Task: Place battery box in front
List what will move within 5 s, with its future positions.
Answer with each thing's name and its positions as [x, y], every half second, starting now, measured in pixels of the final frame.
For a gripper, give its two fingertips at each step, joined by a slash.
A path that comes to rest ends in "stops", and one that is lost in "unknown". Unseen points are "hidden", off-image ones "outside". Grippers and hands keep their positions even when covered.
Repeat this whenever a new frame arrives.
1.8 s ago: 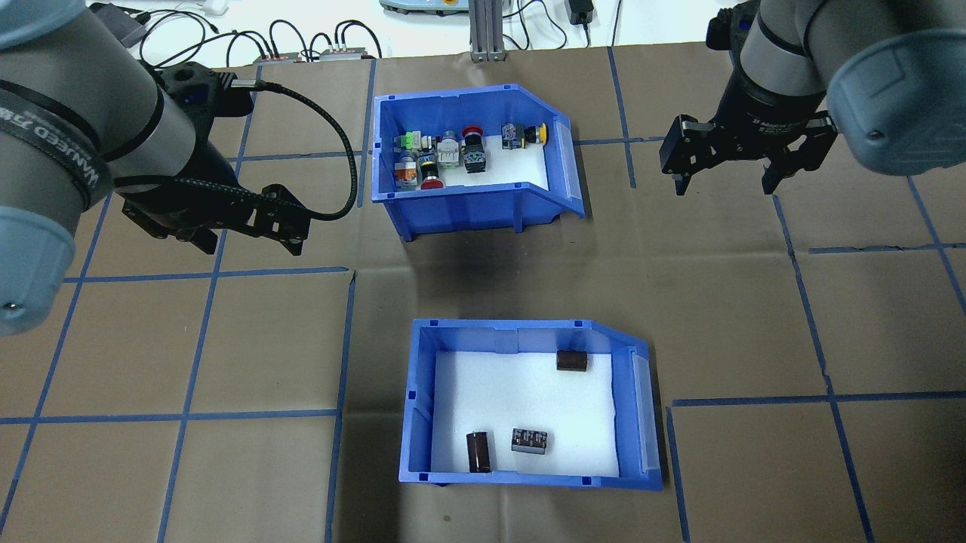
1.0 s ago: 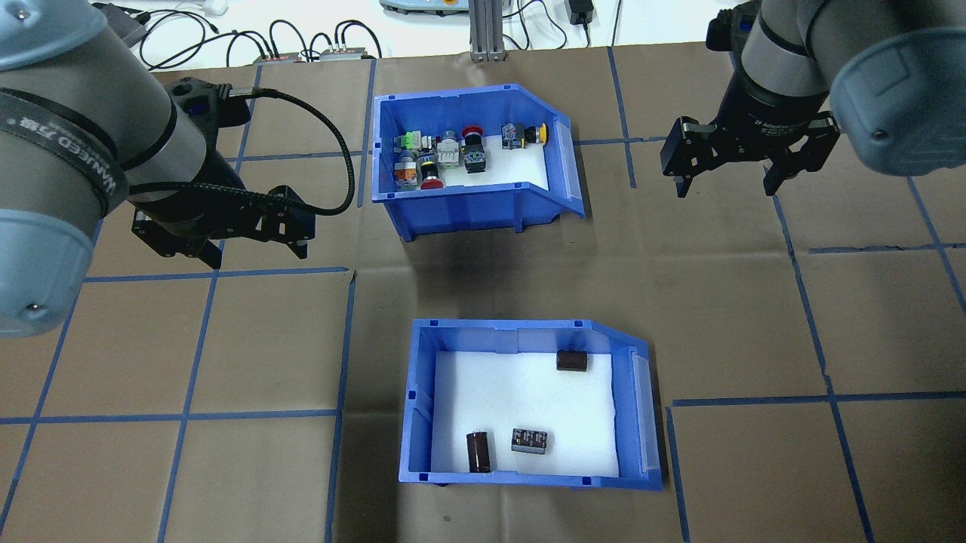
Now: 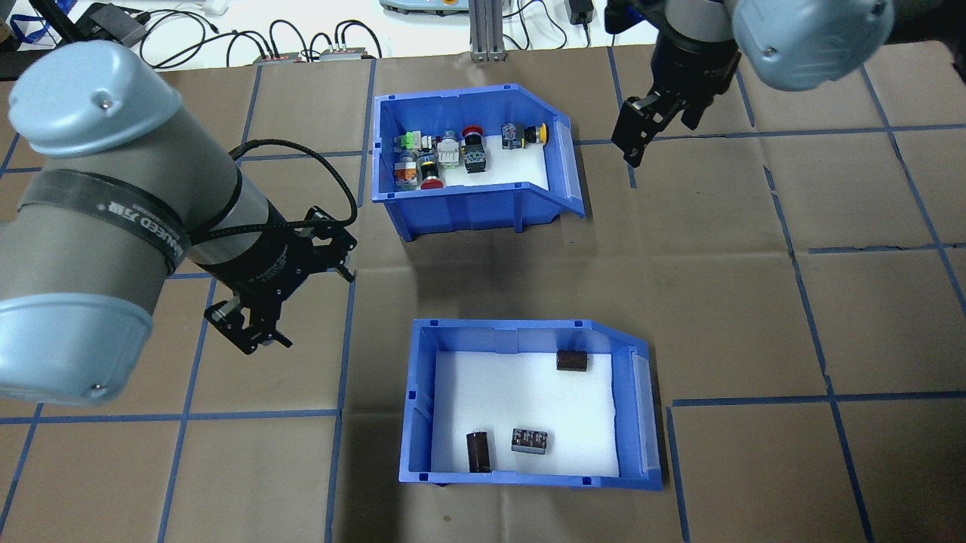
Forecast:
blue bin with coloured push buttons: [477, 161] [477, 161] [477, 161] [477, 161] [477, 161] [479, 161] [506, 151] [584, 121] [675, 103] [740, 119] [764, 168]
blue bin with black batteries: [530, 404] [530, 404] [530, 404] [530, 404] [530, 404] [530, 404] [530, 404] [517, 388] [471, 331] [446, 238] [470, 157]
robot's left gripper: [286, 337]/[343, 280] [360, 408]/[396, 337] [436, 474]/[456, 401] [474, 519]/[484, 438] [481, 526]/[487, 448] [494, 519]/[498, 455] [507, 474]/[507, 470] [504, 466]/[504, 465] [441, 405]/[441, 404] [411, 295]/[411, 295] [446, 202]/[446, 201]
robot's right gripper: [631, 161]/[685, 127] [543, 154]/[562, 104] [485, 171]/[490, 121] [462, 202]/[458, 156] [453, 222]/[451, 203] [447, 209]/[446, 204] [471, 187]/[471, 183] [549, 150]/[549, 149] [641, 122]/[641, 120] [724, 144]/[724, 142] [747, 208]/[746, 206]

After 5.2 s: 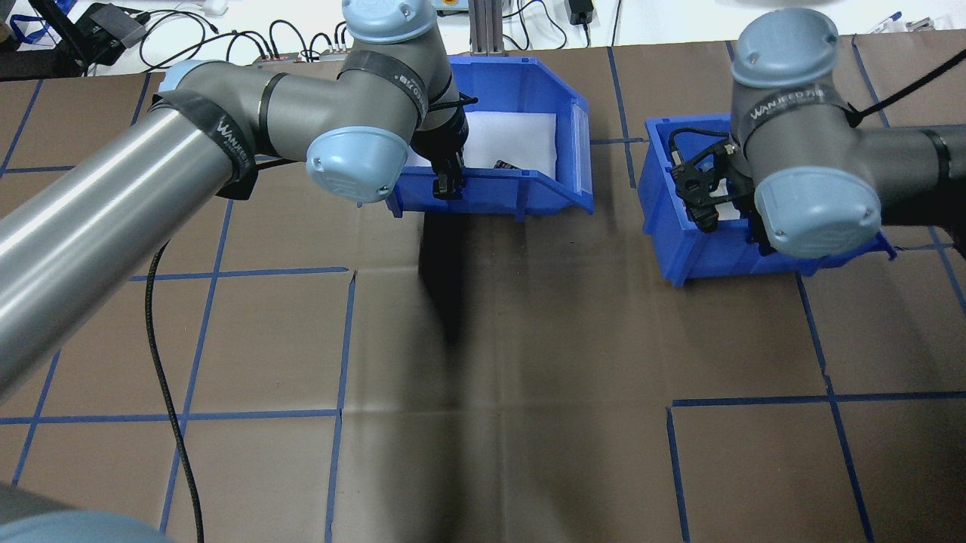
blue bin with coloured push buttons: [765, 198] [771, 248] [773, 264] [762, 282] [698, 302] [629, 319] [579, 331] [557, 336] [551, 337] stops
blue bin with black batteries: [483, 137] [488, 141] [490, 149] [482, 163] stops
robot's left gripper: [460, 186]/[460, 185] [469, 187]/[470, 180] [470, 200]/[469, 154] [464, 192]/[466, 143] [426, 160]/[450, 110] [340, 117]/[406, 90] [316, 90]/[392, 92] [309, 94]/[386, 99] [295, 102]/[373, 109] [283, 97]/[361, 110] [238, 122]/[322, 136]
robot's right gripper: [753, 243]/[752, 241] [767, 304]/[766, 302] [770, 319]/[769, 317] [751, 341]/[750, 339] [674, 368]/[674, 365] [591, 392]/[591, 389] [547, 401]/[547, 397] [524, 432]/[513, 369] [525, 431]/[513, 363] [573, 393]/[569, 321] [638, 321]/[660, 257]

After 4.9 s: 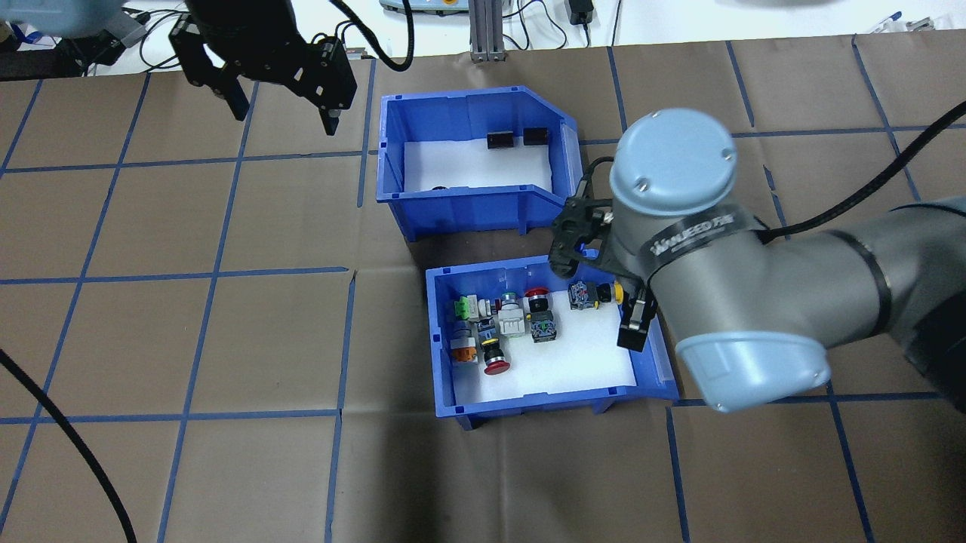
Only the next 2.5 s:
robot's left gripper: [246, 116]/[329, 130] [195, 180]/[285, 195] [164, 226]/[254, 238] [158, 193]/[248, 202] stops
robot's right gripper: [632, 331]/[651, 265] [674, 235]/[722, 186] [668, 161]/[742, 141] [662, 178]/[741, 180] [664, 189]/[744, 194] [670, 187]/[750, 193]

